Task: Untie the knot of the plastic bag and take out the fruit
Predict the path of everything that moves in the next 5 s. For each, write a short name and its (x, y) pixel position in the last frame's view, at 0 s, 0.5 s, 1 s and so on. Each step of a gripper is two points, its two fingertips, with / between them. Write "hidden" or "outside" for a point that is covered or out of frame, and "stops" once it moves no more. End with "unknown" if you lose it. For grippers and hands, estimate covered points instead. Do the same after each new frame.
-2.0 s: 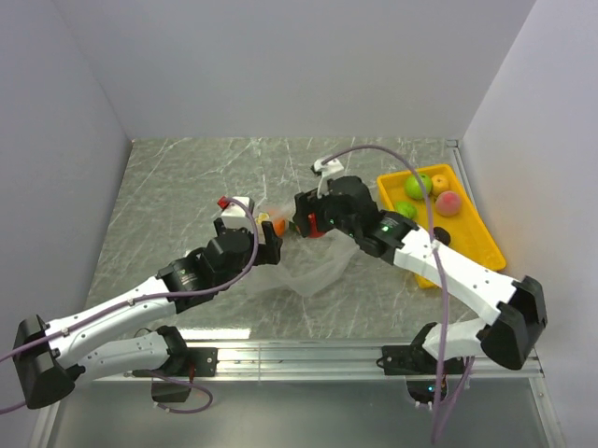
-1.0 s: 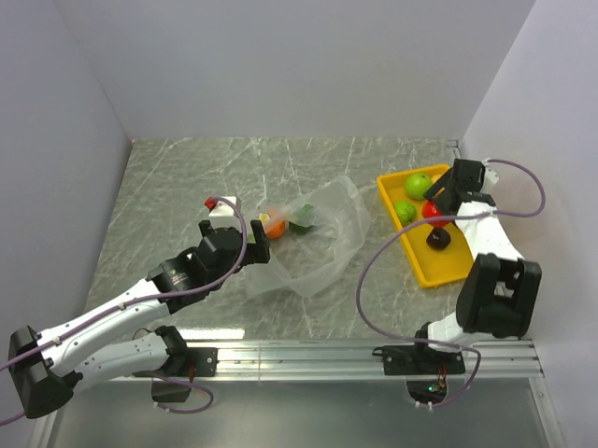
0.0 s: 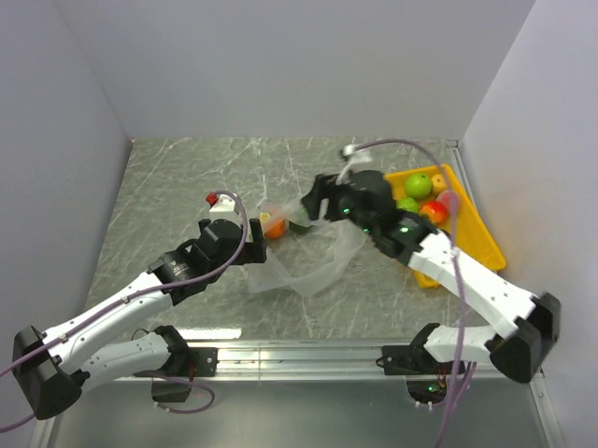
translucent plastic bag: (308, 240) (308, 239) (306, 237) (301, 233) (295, 231) (297, 236) (298, 245) (298, 256) stops
orange: (274, 227) (274, 226) (273, 226) (271, 225) (269, 224) (274, 220) (285, 224) (294, 248) (292, 240) (294, 224) (375, 204)
dark green avocado: (300, 222) hidden hidden hidden hidden hidden hidden hidden hidden (320, 245) (320, 245)
robot's left gripper: (232, 242)/(265, 243) (252, 248)/(264, 247) (256, 246)/(256, 246) (262, 241)/(262, 241) (266, 243)/(266, 243) (258, 249)/(258, 249) (253, 240)/(253, 240) (255, 241)/(255, 241) (253, 245)/(253, 245) (246, 245)/(246, 245) (247, 243)/(247, 243)
robot's right gripper: (302, 200)/(326, 196) (273, 234)/(294, 229) (269, 236)/(292, 234) (259, 220)/(285, 222) (253, 224)/(271, 226) (263, 222)/(283, 221) (273, 233)/(293, 228) (287, 256)/(309, 250) (283, 254)/(305, 245) (284, 236)/(306, 225) (335, 173)/(361, 169)

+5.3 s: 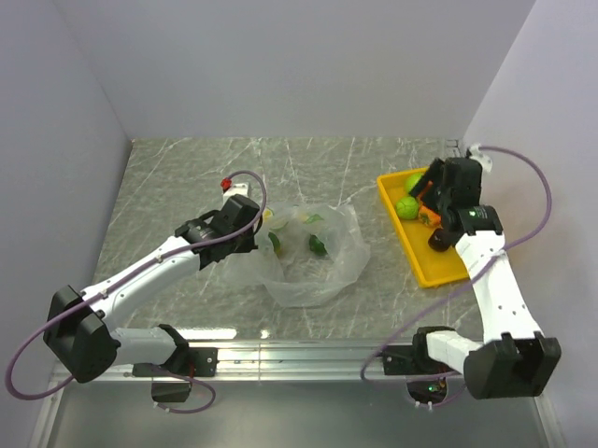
translucent plastic bag: (300, 254) (300, 254) (300, 253) (300, 252) (300, 252) (303, 245) (305, 243) (307, 247) (302, 249) (296, 248) (292, 245)
orange: (429, 191) (421, 241) hidden (421, 238) (421, 238) (421, 238) (421, 238) (421, 238) hidden hidden (421, 240)
dark green avocado: (320, 245) (320, 245) (320, 245) (320, 244) (320, 244) (327, 238) (325, 237) (325, 239) (311, 223) (312, 196) (393, 182)
robot's left gripper: (249, 241)/(249, 241) (250, 240)/(250, 240) (249, 239)/(250, 239) (251, 235)/(253, 235) (252, 235)/(254, 235) (253, 236)/(255, 236) (258, 238)/(260, 238) (263, 247)/(265, 247) (257, 246)/(260, 246) (243, 241)/(245, 241) (235, 239)/(238, 239)
robot's right gripper: (415, 187)/(438, 202) (417, 225)/(440, 248) (360, 189)/(386, 192) (289, 230)/(310, 216) (295, 249)/(310, 237) (316, 235)/(339, 224) (318, 231)/(341, 224) (314, 249)/(338, 245) (301, 243)/(323, 237) (279, 212)/(299, 201) (400, 178)/(426, 188)

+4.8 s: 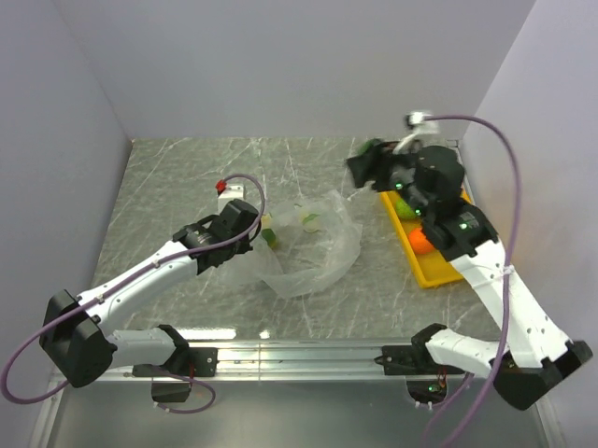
translucent plastic bag: (294, 245) (288, 243) (286, 243) (286, 243) (285, 243) (284, 240) (285, 237) (278, 241) (268, 247) (281, 245) (292, 245)
dark green avocado: (371, 155) (423, 221) (440, 256) hidden hidden hidden (443, 263) stops
yellow-green mango: (268, 239) (258, 238) (253, 238) (253, 238) (253, 239) hidden hidden hidden (245, 243) (254, 245) (264, 247)
robot's left gripper: (239, 239)/(242, 239) (229, 236)/(231, 236) (229, 235)/(231, 235) (232, 234)/(234, 234) (231, 237)/(231, 237) (238, 233)/(238, 233) (258, 232)/(258, 232) (253, 242)/(253, 242) (240, 250)/(240, 250) (240, 239)/(240, 239) (253, 254)/(253, 254)
robot's right gripper: (347, 161)/(373, 159) (434, 236)/(454, 254) (438, 239)/(460, 264) (361, 193)/(387, 197) (266, 231)/(283, 223) (250, 246)/(269, 241) (240, 247)/(260, 244) (233, 260)/(251, 254) (247, 258)/(247, 258) (255, 250)/(272, 244) (264, 248)/(288, 242)

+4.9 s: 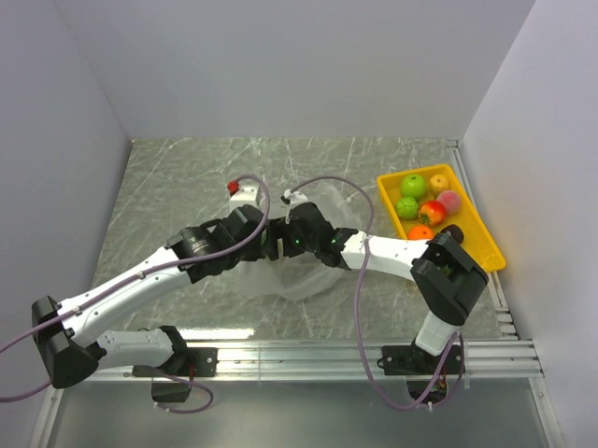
translucent plastic bag: (292, 244) (289, 249) (286, 248) (282, 247) (279, 247) (279, 245) (271, 239) (248, 224) (233, 219) (221, 219) (221, 219)
yellow-green mango: (263, 246) (266, 248) (267, 247) (264, 242) (265, 237) (291, 220) (401, 191) (466, 242) (469, 243) stops
robot's left gripper: (259, 244)/(259, 244) (247, 259)/(247, 259) (245, 260)/(245, 260) (246, 261)/(246, 261) (238, 263)/(238, 263) (233, 260)/(233, 260) (223, 253)/(223, 253) (196, 229)/(196, 229) (186, 225)/(187, 225) (140, 205)/(174, 188) (82, 181)/(125, 163)
robot's right gripper: (264, 249)/(286, 243) (266, 247)/(290, 239) (257, 241)/(282, 237) (245, 243)/(268, 239) (255, 245)/(277, 240) (267, 231)/(289, 221) (416, 180)/(441, 194) (464, 231)/(473, 256) (470, 220)/(482, 251) (457, 163)/(489, 183) (491, 195)/(536, 204)

